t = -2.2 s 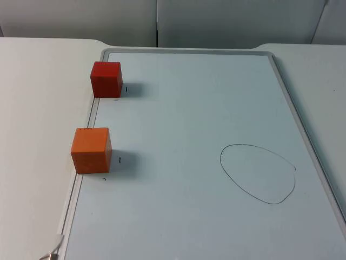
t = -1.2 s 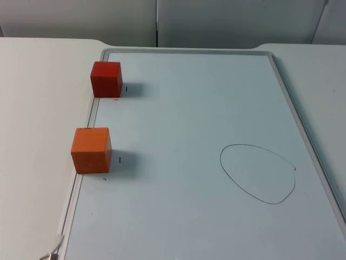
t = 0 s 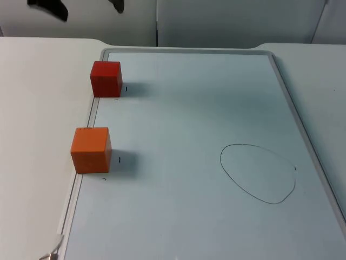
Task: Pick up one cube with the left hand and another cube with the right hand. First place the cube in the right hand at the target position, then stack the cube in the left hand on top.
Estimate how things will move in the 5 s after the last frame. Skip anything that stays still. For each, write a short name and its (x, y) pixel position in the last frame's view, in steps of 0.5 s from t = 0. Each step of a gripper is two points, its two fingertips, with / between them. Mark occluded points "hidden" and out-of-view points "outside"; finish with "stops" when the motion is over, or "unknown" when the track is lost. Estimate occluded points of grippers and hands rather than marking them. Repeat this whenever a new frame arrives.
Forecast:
red cube: (106, 80) (106, 80) (106, 80) (107, 80) (105, 63) hidden hidden hidden hidden hidden hidden
robot's left gripper: (71, 20)/(115, 14) (89, 79)/(130, 77) (93, 87)/(133, 87) (93, 85)/(131, 85) (100, 83)/(122, 83) outside outside outside outside stops

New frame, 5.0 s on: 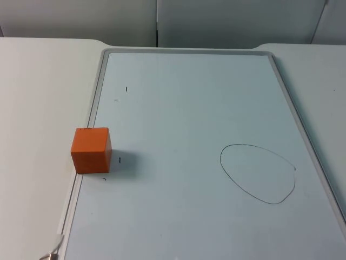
orange cube: (91, 151) (91, 151) (91, 151) (91, 151) (91, 151) (92, 151) (98, 107) hidden hidden (330, 73) (302, 127)
robot's right gripper: outside outside (87, 54)/(115, 22) (77, 153)/(96, 113) (71, 162)/(89, 123) (76, 174)/(91, 139) (79, 153)/(90, 132) outside outside (310, 79)/(336, 67) (281, 127)/(307, 116)

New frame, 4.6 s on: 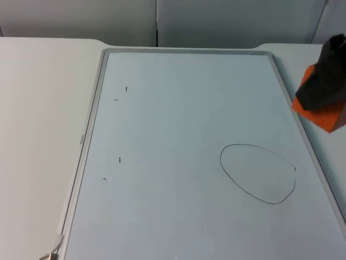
red cube: hidden hidden hidden hidden hidden hidden hidden hidden (22, 80) (123, 60) (237, 73)
orange cube: (325, 97) (296, 134) (263, 159) (261, 160) (258, 162) stops
robot's left gripper: outside outside outside outside outside outside outside outside outside (94, 46)/(121, 58) (244, 80)/(271, 95)
robot's right gripper: (306, 95)/(332, 83) (274, 134)/(299, 123) (245, 161)/(268, 151) (241, 166)/(263, 155) (239, 169)/(261, 159) (242, 170)/(278, 152) outside outside stops

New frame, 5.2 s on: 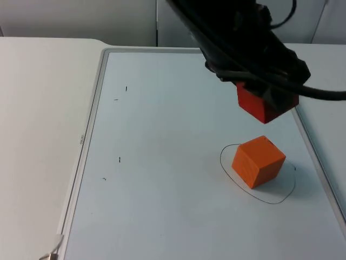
red cube: (268, 90) (259, 121) (263, 125) (265, 136) (266, 137) (266, 138) (267, 139) stops
robot's left gripper: (257, 92)/(283, 106) (251, 122)/(273, 138) (252, 124)/(275, 140) (255, 135)/(277, 151) (255, 137)/(277, 153) (256, 137)/(279, 153) (249, 144)/(285, 168) (286, 50)/(333, 70) outside outside outside

